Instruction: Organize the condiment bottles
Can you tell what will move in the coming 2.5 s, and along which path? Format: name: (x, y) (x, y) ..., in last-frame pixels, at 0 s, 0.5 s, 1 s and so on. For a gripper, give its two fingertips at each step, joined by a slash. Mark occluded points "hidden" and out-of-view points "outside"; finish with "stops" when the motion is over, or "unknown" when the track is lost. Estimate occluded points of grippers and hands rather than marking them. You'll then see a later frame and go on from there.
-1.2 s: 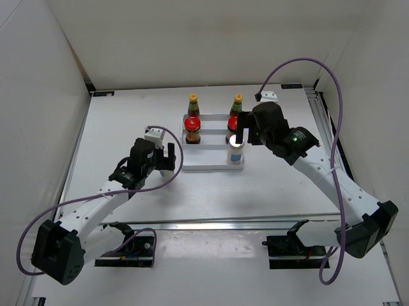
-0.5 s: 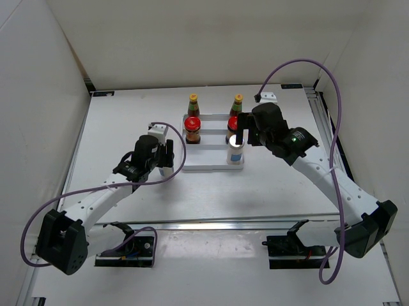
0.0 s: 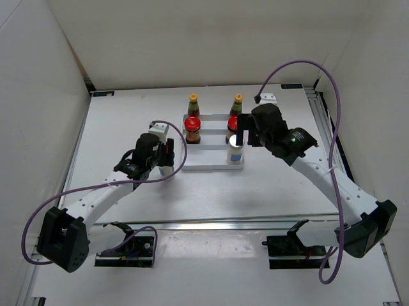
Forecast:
white shaker bottle with blue label: (167, 165) (163, 162) (178, 140) (191, 149) stops
robot's left gripper: (159, 152)/(173, 154) (153, 149)/(169, 151) (174, 126)/(190, 129) (188, 136)/(201, 141) (187, 130)/(205, 138) (177, 98)/(200, 107)
robot's right gripper: (238, 136)/(263, 135) (239, 135)/(264, 134) (242, 136)/(267, 135) (251, 138)/(277, 137) (251, 139)/(277, 138) (248, 140)/(274, 138)

